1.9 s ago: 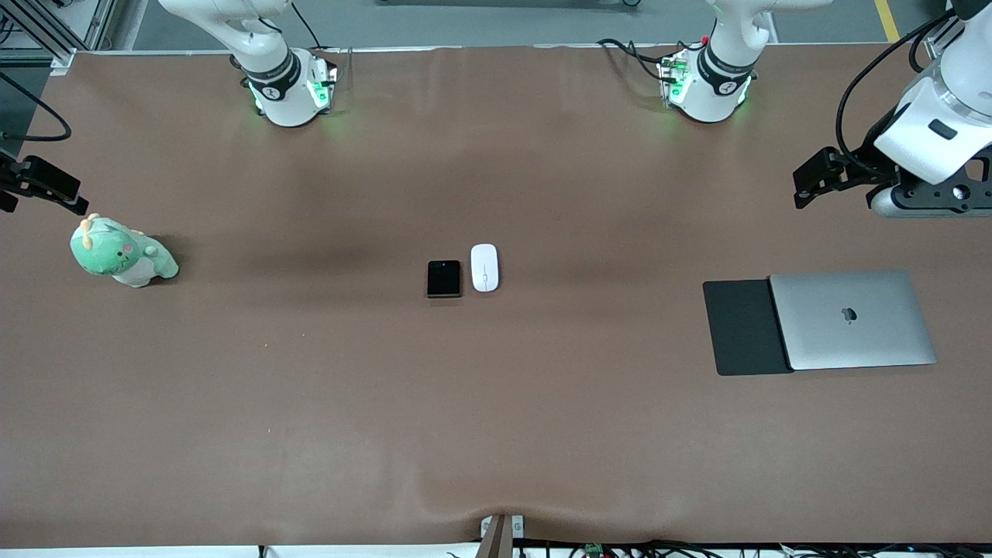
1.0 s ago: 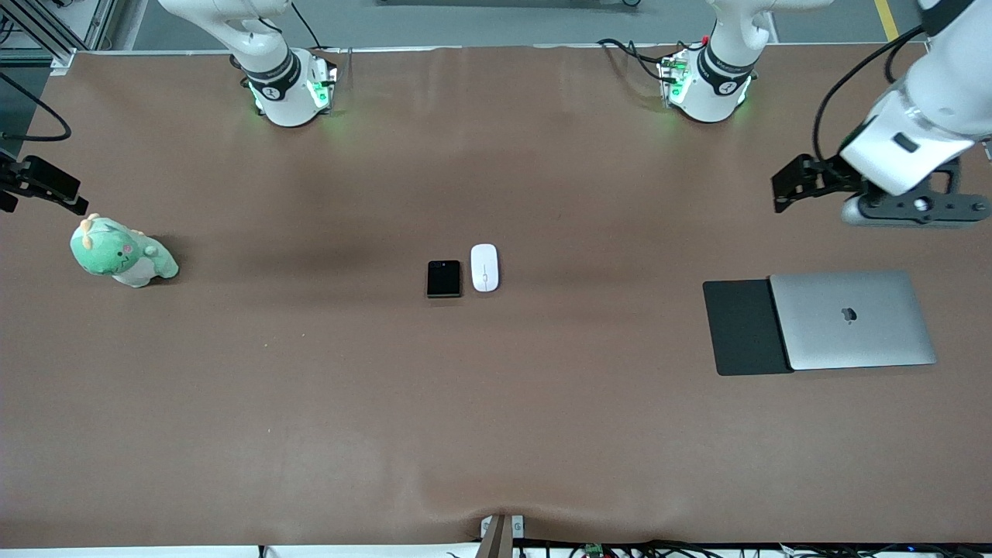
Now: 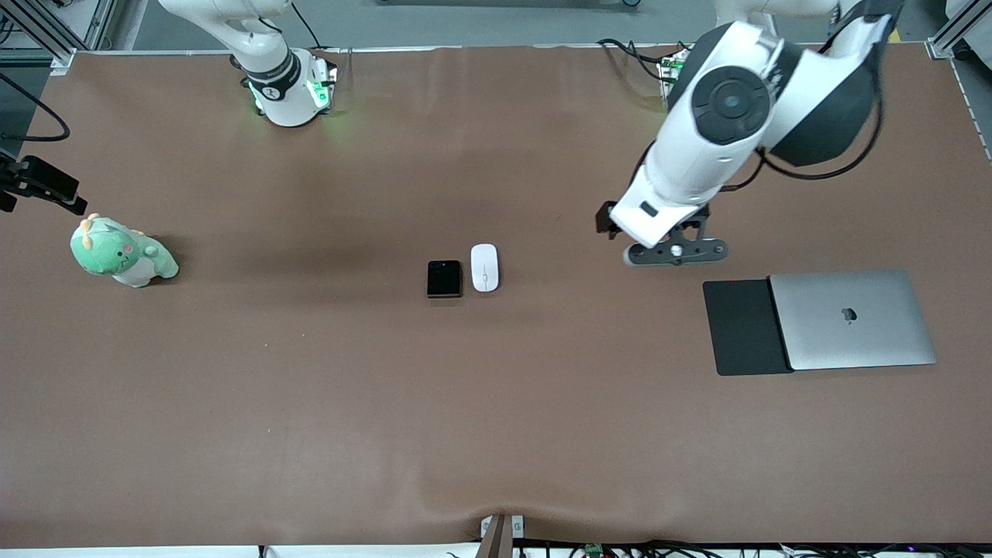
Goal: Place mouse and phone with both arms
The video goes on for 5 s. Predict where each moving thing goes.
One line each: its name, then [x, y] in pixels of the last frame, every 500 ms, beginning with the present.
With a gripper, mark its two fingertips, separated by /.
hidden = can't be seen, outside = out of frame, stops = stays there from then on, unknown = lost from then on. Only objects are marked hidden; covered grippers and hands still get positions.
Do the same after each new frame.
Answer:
white computer mouse: [485, 267] [485, 267] [485, 267] [485, 267] [485, 267] hidden hidden hidden [498, 264] [535, 258] [602, 259]
robot's left gripper: [613, 233]/[668, 231] [552, 242]/[602, 238] [521, 244]/[566, 239] [501, 253]/[543, 248] [487, 266]/[527, 260] [470, 285]/[509, 277] [469, 281]/[507, 274] [467, 273]/[500, 265] [479, 268]/[503, 262] [524, 259]/[551, 254] [596, 258]/[624, 253]
robot's right gripper: [16, 206]/[82, 209] [15, 206]/[81, 209] [15, 206]/[81, 209] [13, 206]/[79, 209] [13, 206]/[79, 209] [13, 205]/[78, 209] [13, 205]/[78, 209] [13, 205]/[78, 209] [13, 205]/[78, 209] [72, 213]/[136, 208] [218, 244]/[277, 233]

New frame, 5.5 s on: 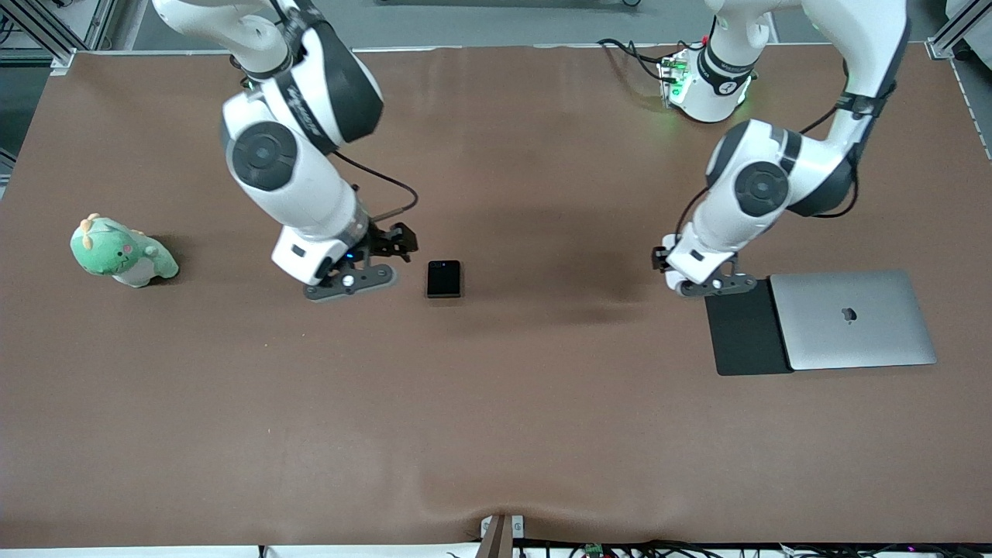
white computer mouse: [676, 262] [716, 272] [745, 292] [763, 315] [762, 325] [758, 327] stops
robot's left gripper: [662, 268]/[690, 265] [711, 276]/[739, 275] [729, 298]/[757, 296] [752, 320]/[779, 319] [749, 330]/[775, 329] [744, 332]/[770, 331] [740, 333]/[766, 332] [737, 333]/[770, 332] [750, 341]/[792, 340] [759, 341]/[806, 341] [742, 319]/[792, 318]
robot's right gripper: [354, 269]/[404, 257] [407, 278]/[452, 265] [424, 289]/[466, 279] [418, 294]/[458, 287] [421, 285]/[459, 280] [428, 279]/[467, 273] stops

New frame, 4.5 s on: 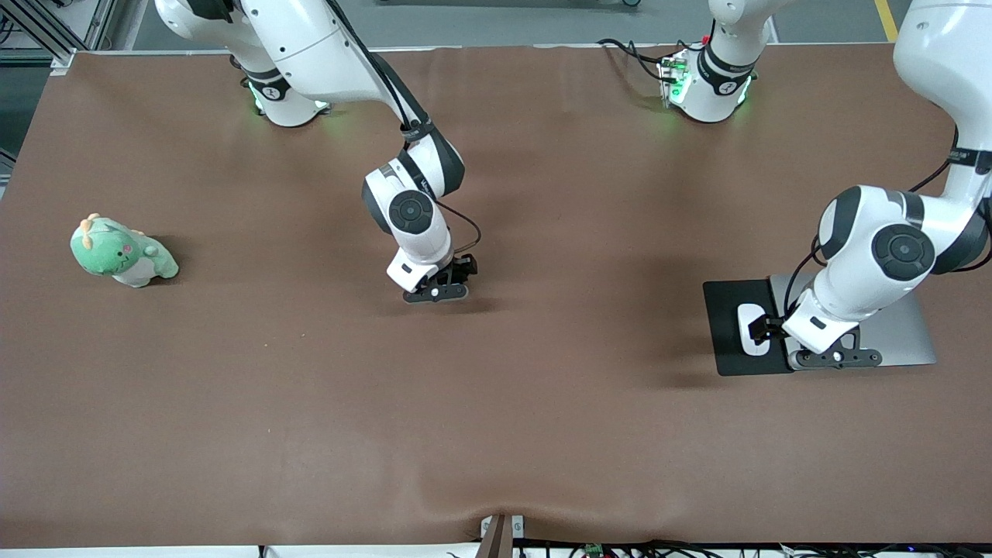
small black phone: [443, 279] [443, 279] [410, 283] [309, 277] [205, 265] [159, 263] [171, 272] [197, 269] [205, 267] [210, 267] [213, 267]
robot's left gripper: [759, 340]/[806, 339] [740, 316]/[791, 315] [741, 279]/[796, 277] [771, 241]/[829, 240] [790, 208]/[849, 207] [804, 209]/[867, 208] stops
robot's right gripper: [426, 281]/[464, 276] [431, 281]/[463, 278] [395, 283]/[430, 283] [293, 275]/[332, 279] [185, 263]/[226, 266] [136, 261]/[176, 265] [156, 272]/[191, 275] [180, 269]/[212, 270] [189, 266]/[220, 267] [195, 268]/[226, 268] [198, 266]/[228, 267]

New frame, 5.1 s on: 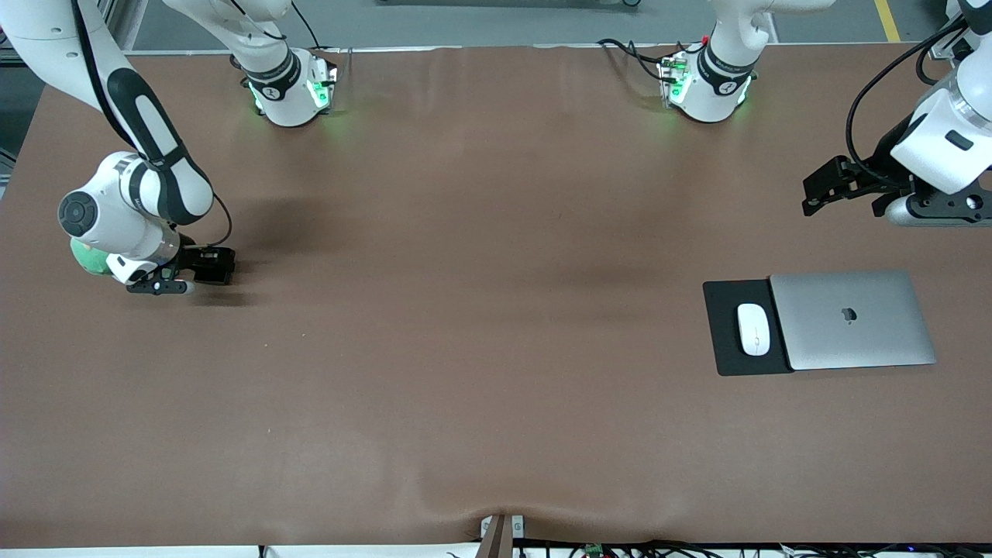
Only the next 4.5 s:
robot's right gripper: [199, 267]/[229, 267] [202, 268]/[233, 268] [201, 273]/[238, 272] [161, 278]/[203, 276] [131, 271]/[180, 271] [68, 249]/[128, 250] [29, 216]/[95, 217] [38, 222]/[102, 222] stops

